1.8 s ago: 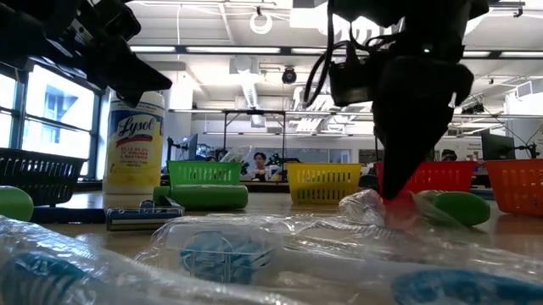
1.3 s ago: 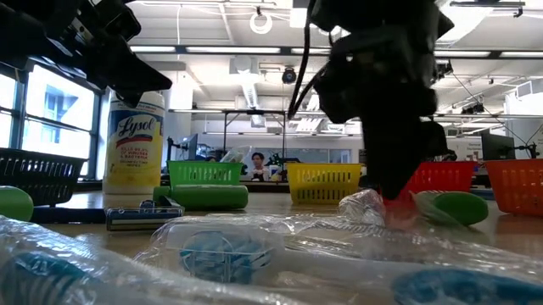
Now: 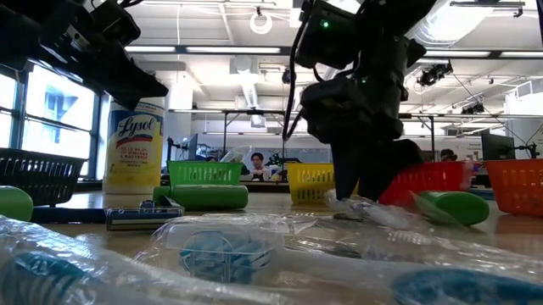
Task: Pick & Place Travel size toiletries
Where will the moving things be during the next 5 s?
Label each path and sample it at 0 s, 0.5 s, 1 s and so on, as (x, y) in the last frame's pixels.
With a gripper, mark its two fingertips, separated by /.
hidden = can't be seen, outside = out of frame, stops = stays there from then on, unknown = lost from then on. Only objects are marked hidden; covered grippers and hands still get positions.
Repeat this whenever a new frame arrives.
plastic-wrapped toothbrush: (373, 212) (395, 215) (385, 187) (368, 152) (351, 117) (280, 73) (244, 97) (224, 141) (223, 160) stops
robot's left gripper: (171, 83)/(171, 83) (171, 83)/(171, 83) (171, 83)/(171, 83) (171, 83)/(171, 83) (172, 83)/(172, 83) (143, 26)/(143, 26) (126, 2)/(126, 2) (123, 6)/(123, 6) (122, 9)/(122, 9) (126, 19)/(126, 19) (133, 27)/(133, 27)
robot's right gripper: (343, 207)/(362, 218) (358, 207)/(370, 213) (351, 199)/(365, 206) (364, 220)/(371, 221) (328, 143)/(329, 145) (250, 80)/(251, 82) (216, 95)/(216, 96) (207, 145)/(209, 146) (199, 140)/(212, 148) outside outside

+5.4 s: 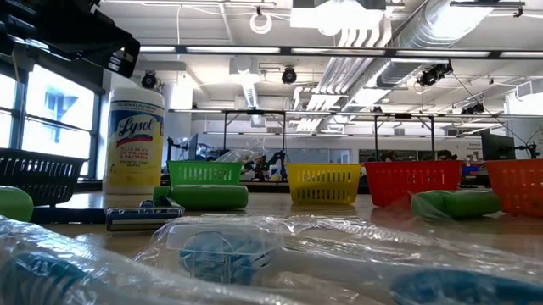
robot's left gripper: (133, 27)/(133, 27) (138, 28)/(138, 28) (142, 29)/(142, 29) (155, 42)/(155, 42) (159, 48)/(159, 48) (170, 20)/(170, 20) (181, 41)/(177, 35) (198, 109)/(168, 102) (194, 152)/(149, 155) (181, 195)/(134, 202) (169, 202)/(143, 206)
robot's right gripper: outside outside outside (414, 19)/(414, 19) (413, 24)/(413, 24) stops

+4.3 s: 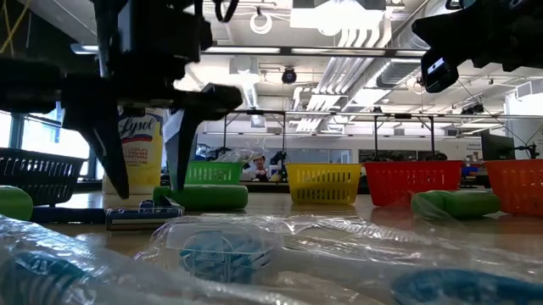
blue disposable razor: (144, 215) (147, 215) (150, 214) (139, 126) (128, 38) (68, 61) (10, 114) (19, 128) hidden hidden hidden
robot's left gripper: (188, 177)/(142, 182) (177, 200)/(138, 206) (162, 203)/(153, 204) (173, 151)/(166, 151) (82, 26)/(75, 23) (6, 53)/(7, 50) outside outside outside outside (21, 95)/(24, 83)

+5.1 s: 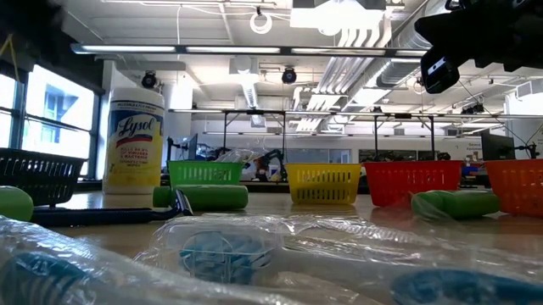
robot's left gripper: (66, 57)/(62, 39) outside (190, 16)/(190, 16) (180, 85)/(180, 85) (180, 87)/(180, 87) (179, 91)/(179, 91) (178, 92)/(178, 92) (178, 91)/(178, 91) (180, 89)/(180, 89) stops
robot's right gripper: (416, 22)/(416, 23) (416, 26)/(416, 26) (416, 26)/(416, 26) (417, 23)/(416, 24) (414, 20)/(414, 20) outside outside outside outside outside outside

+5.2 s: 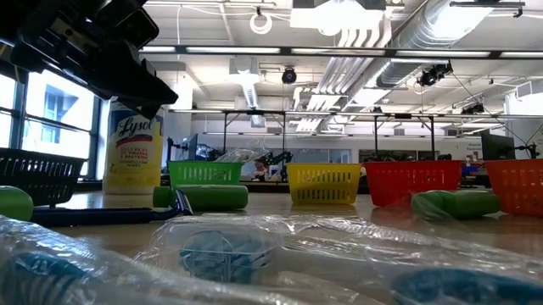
flat foil packet: hidden (528, 241) (503, 240) (493, 238) (495, 238) (499, 239) stops
robot's left gripper: (181, 87)/(181, 87) (181, 87)/(181, 87) (183, 88)/(183, 88) (183, 88)/(183, 88) (183, 88)/(183, 88) (183, 88)/(183, 88) (242, 57)/(242, 57) (386, 95)/(386, 95) (401, 172)/(401, 172) (391, 196)/(391, 196) (389, 227)/(389, 227)
robot's right gripper: outside outside/(513, 283) (484, 297)/(462, 277) (455, 271)/(441, 258) (452, 265)/(444, 258) (455, 268)/(454, 266) (470, 174)/(466, 174) outside outside outside/(509, 231) (522, 254)/(468, 225)

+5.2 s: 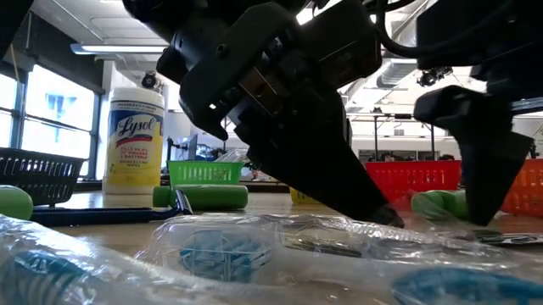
flat foil packet: (501, 237) (501, 237) (501, 237) (505, 238) (504, 236) (498, 234) (496, 234) (491, 235) (481, 234) (473, 232) (470, 231)
robot's left gripper: (385, 231)/(385, 231) (377, 238)/(377, 238) (374, 241)/(374, 241) (376, 239)/(376, 239) (379, 224)/(379, 224) (379, 218)/(379, 218) (379, 217)/(379, 217) (371, 222)/(371, 222) (370, 222)/(370, 222) (351, 235)/(351, 235) (337, 243)/(337, 243)
robot's right gripper: (539, 267)/(473, 239) (520, 290)/(474, 270) (508, 284)/(491, 277) (492, 256)/(492, 256) (491, 205)/(491, 205) (496, 188)/(480, 187) (511, 285)/(430, 248) (473, 291)/(422, 263) (447, 285)/(404, 253) (453, 283)/(413, 250) (461, 287)/(419, 254)

